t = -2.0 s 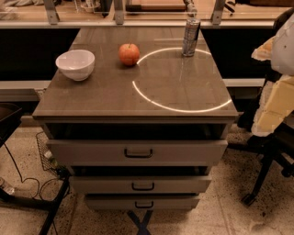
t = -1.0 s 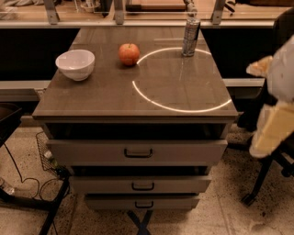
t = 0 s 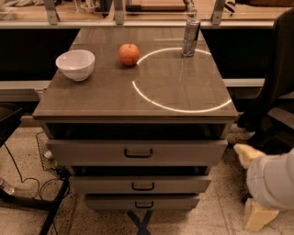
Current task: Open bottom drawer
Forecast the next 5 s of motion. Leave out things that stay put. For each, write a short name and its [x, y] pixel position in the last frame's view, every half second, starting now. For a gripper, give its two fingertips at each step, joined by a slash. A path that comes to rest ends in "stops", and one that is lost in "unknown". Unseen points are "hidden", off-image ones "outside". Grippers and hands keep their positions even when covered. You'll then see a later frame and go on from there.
robot gripper with yellow fingers: [236, 146]/[249, 228] [224, 172]/[234, 233] [219, 181]/[228, 233] [204, 189]/[212, 233] [185, 200]/[193, 233] [171, 206]/[178, 233] [158, 210]/[163, 233] [147, 204]/[152, 233] [138, 203]/[144, 233] [140, 204]/[144, 231] [145, 204]/[146, 230]

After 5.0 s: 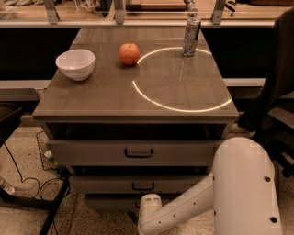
robot gripper with yellow fingers: [145, 204]/[146, 230] [147, 205]/[147, 232] [148, 204]/[147, 232] [146, 204]/[145, 232] [145, 204]/[144, 233] [144, 205]/[143, 233] [144, 205]/[143, 233] [143, 204]/[142, 233] [142, 204]/[141, 233] [141, 204]/[140, 232] [141, 212]/[141, 227]

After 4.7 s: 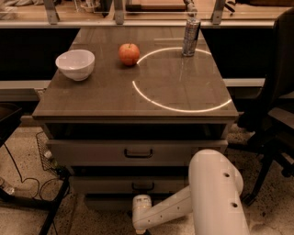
gray drawer with black handle: [142, 202] [142, 208] [142, 209] [142, 211] stops
robot gripper with yellow fingers: [141, 205]/[141, 230] [141, 215]/[141, 225] [142, 218]/[142, 221] [142, 221]/[142, 224] [142, 224]/[142, 227] [142, 226]/[142, 229] [142, 223]/[141, 232] [145, 216]/[143, 233] [152, 208]/[149, 231] [159, 203]/[155, 224] [163, 198]/[159, 219]

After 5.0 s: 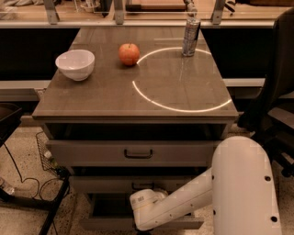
robot gripper with yellow fingers: [163, 198]/[159, 219] [170, 198]/[166, 218] [176, 197]/[173, 218] [178, 198]/[176, 218] [183, 200]/[183, 218] [185, 203]/[186, 218] [181, 207]/[183, 219] [178, 212]/[180, 219] [177, 215]/[179, 219] [177, 217]/[179, 220] [179, 222]/[181, 225]

